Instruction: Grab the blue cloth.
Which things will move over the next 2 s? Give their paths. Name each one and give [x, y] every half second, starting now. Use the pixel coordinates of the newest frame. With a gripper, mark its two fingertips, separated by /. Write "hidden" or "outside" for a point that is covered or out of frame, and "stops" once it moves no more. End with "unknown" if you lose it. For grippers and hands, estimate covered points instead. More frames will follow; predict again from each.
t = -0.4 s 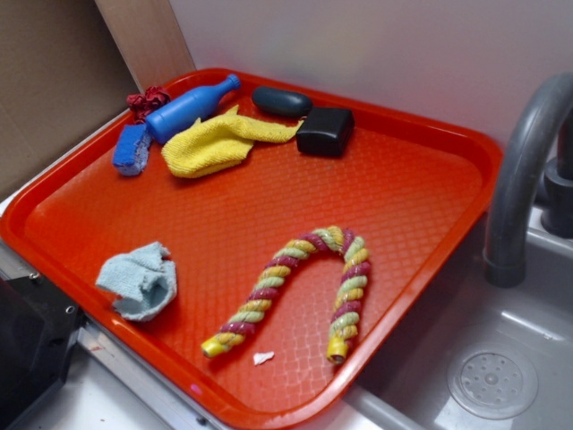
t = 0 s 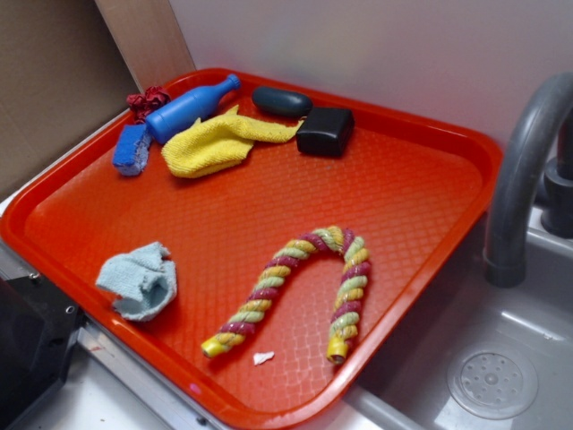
light blue cloth: [138, 281] [138, 281] [143, 279] [153, 245] [159, 224]
robot's right gripper: outside [41, 159]/[93, 172] [119, 275]/[162, 291] [160, 271]/[179, 284] [125, 171]/[138, 178]

